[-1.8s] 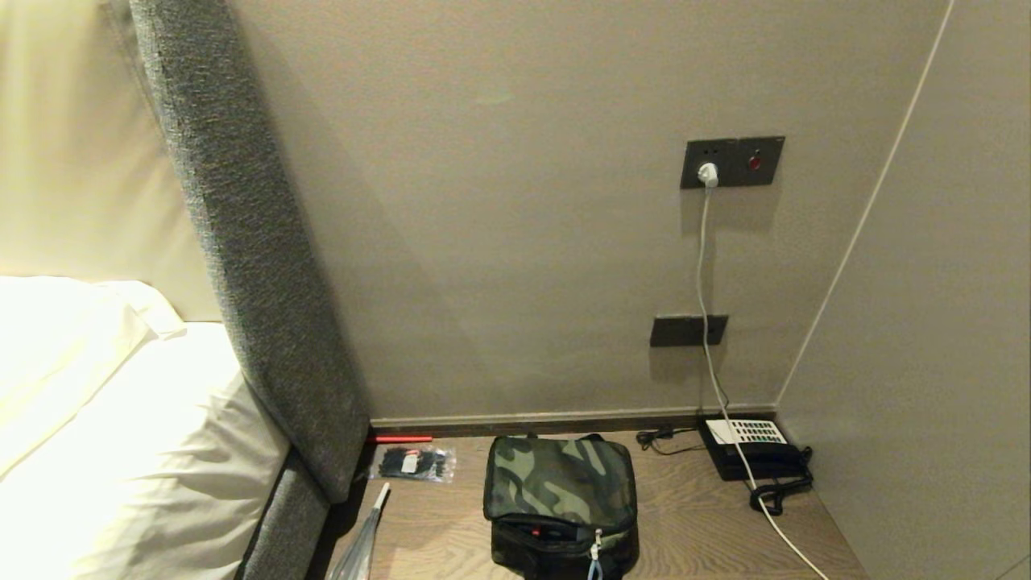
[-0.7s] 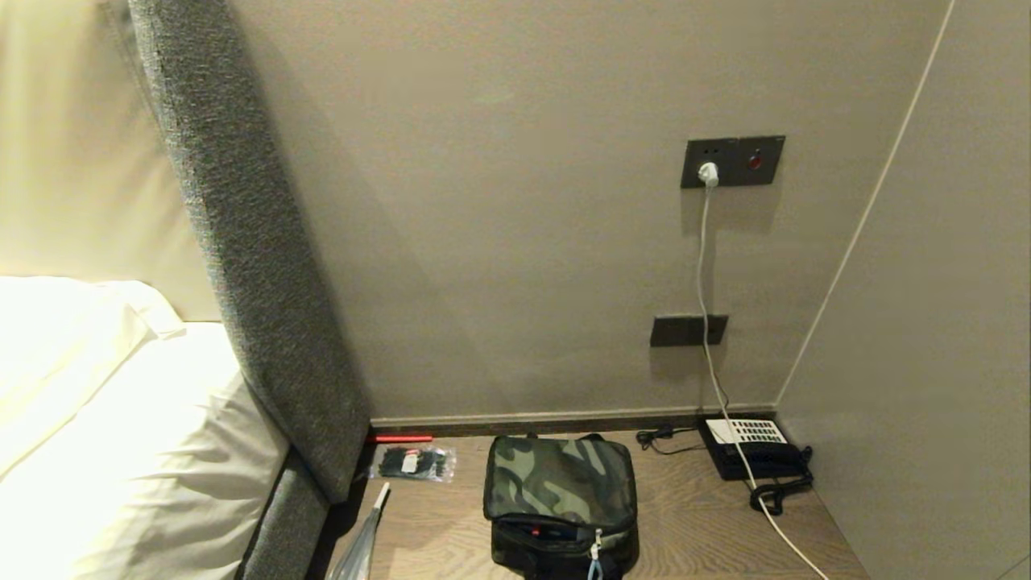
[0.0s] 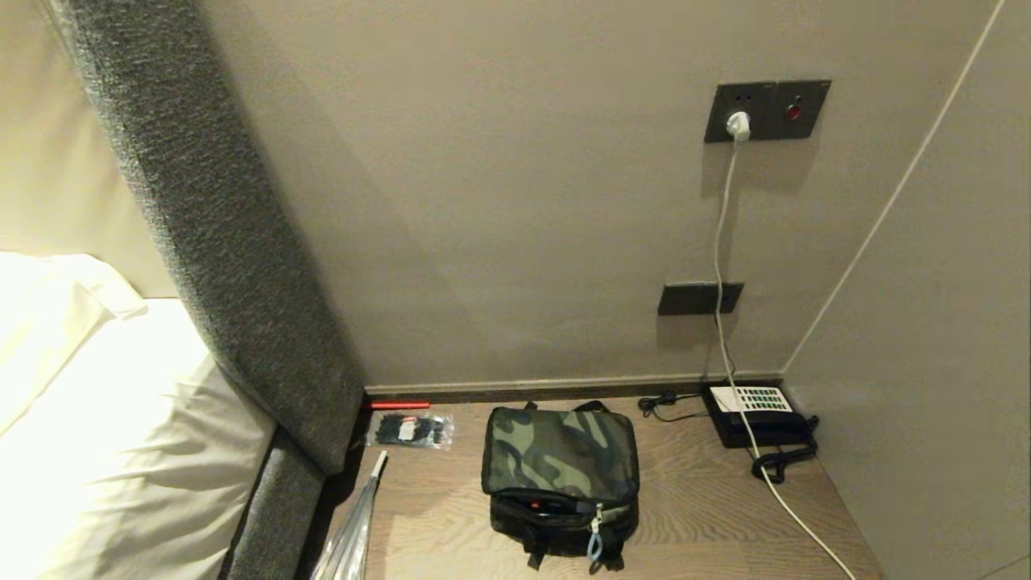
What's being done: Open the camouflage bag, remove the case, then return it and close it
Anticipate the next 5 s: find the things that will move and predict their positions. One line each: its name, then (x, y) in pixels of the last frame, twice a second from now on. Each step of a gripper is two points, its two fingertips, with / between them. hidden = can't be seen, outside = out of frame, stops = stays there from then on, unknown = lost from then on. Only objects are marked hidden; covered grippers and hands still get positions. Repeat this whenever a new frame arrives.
camouflage bag: (561, 480) (561, 457) (561, 434) (562, 412) (565, 391) (567, 371) (570, 355) (572, 345) (575, 335) stops

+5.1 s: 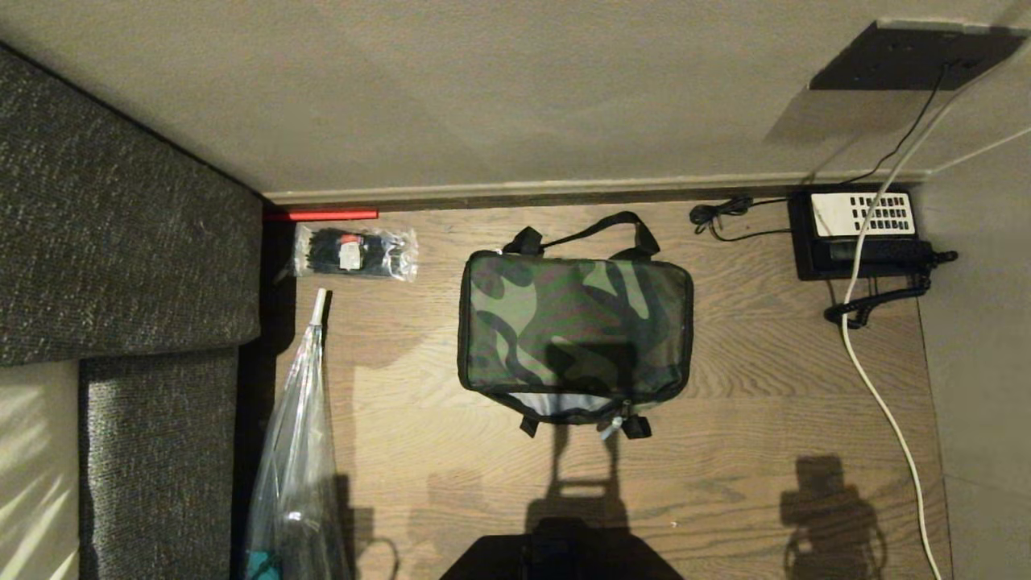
robot's right gripper: outside outside outside (785, 423)/(786, 423) (658, 427)/(670, 423) (606, 423)/(646, 408) (591, 428)/(641, 409) (590, 446)/(642, 425) (591, 443)/(646, 420) (597, 450)/(654, 426) (595, 439)/(640, 423)

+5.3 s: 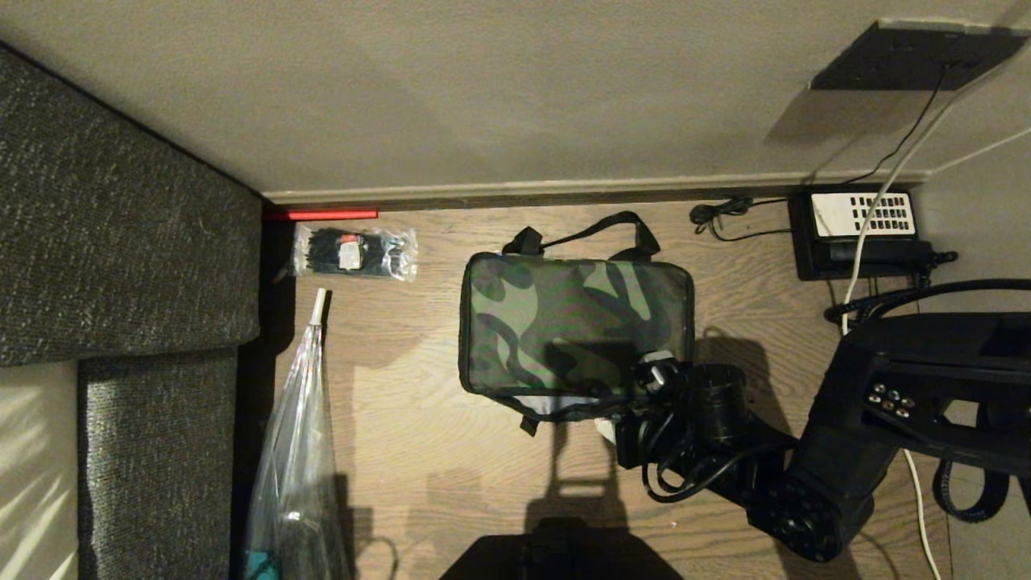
robot's right gripper: (598, 422)/(625, 412) (607, 414)/(612, 413) (609, 419)/(614, 418) (624, 427)/(629, 424) (614, 436)/(645, 417) (616, 445)/(662, 415) (595, 476)/(647, 447) (568, 476)/(622, 451) (563, 470)/(617, 445) (564, 448)/(620, 422) (571, 432)/(617, 411)

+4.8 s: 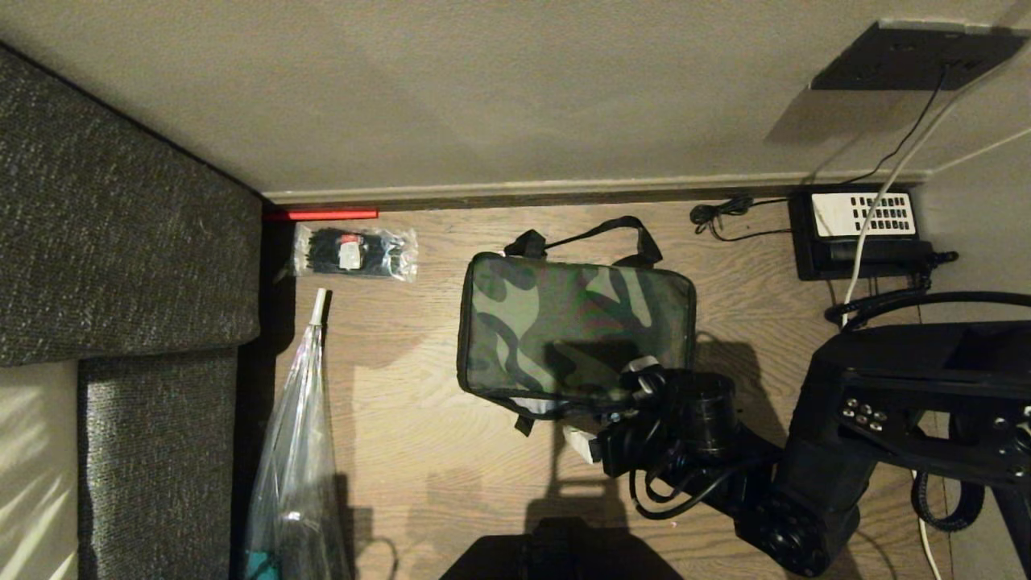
robot's right gripper: (565, 434)/(621, 409) (578, 422)/(604, 410) (589, 417)/(593, 415) (612, 422)/(616, 421) (630, 416)/(633, 415) (662, 400)/(665, 398) (669, 397)/(672, 395) (701, 394)/(704, 392) (712, 392)/(715, 391) (730, 388)/(734, 387) (738, 385)/(741, 384)

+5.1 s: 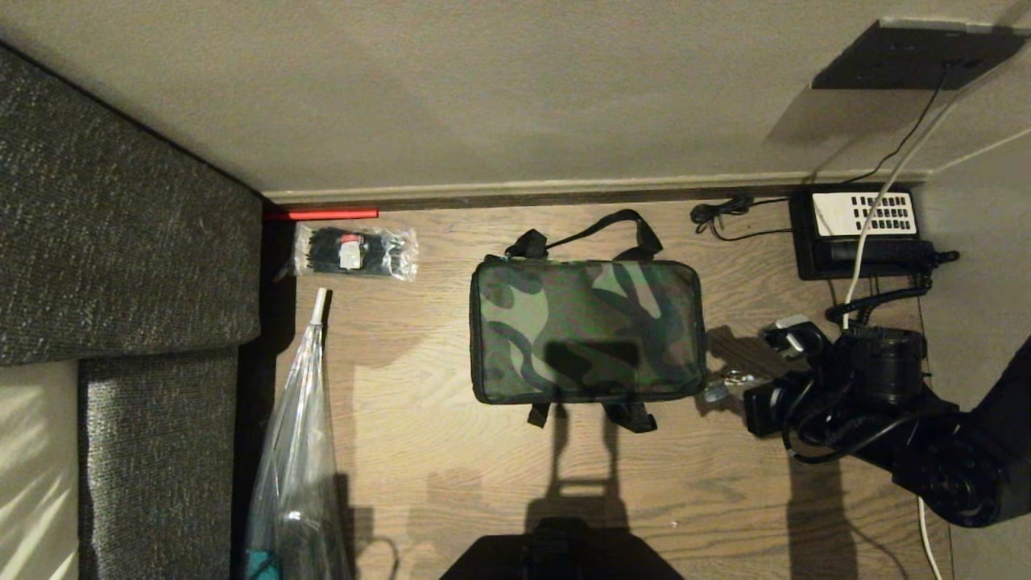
robot's right gripper: (735, 381)/(738, 380) (724, 367)/(727, 365) (718, 353)/(721, 351) (714, 340)/(718, 339) (712, 328)/(715, 327) (710, 311)/(714, 310) (703, 278)/(706, 278) (697, 261)/(701, 260) (696, 254)/(699, 253) (695, 239)/(698, 239) (696, 256)/(699, 255)

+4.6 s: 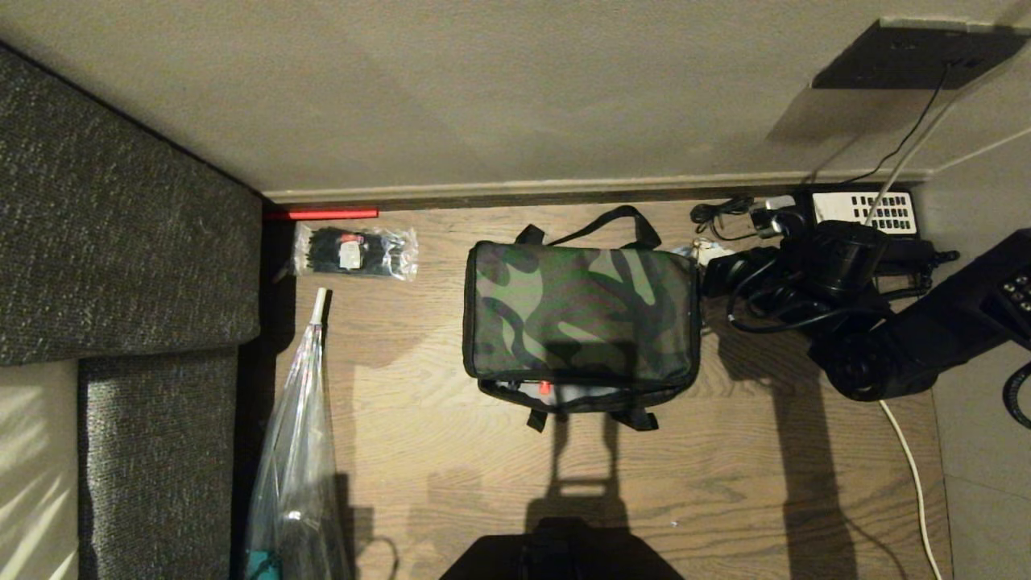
robot's right gripper: (695, 241)/(699, 241) (696, 256)/(699, 255) (698, 277)/(726, 270) (696, 293)/(738, 286) (673, 333)/(719, 342) (642, 340)/(690, 348) (635, 345)/(684, 350) (650, 348)/(703, 346) (644, 349)/(697, 348) (620, 332)/(670, 339) (621, 300)/(669, 318)

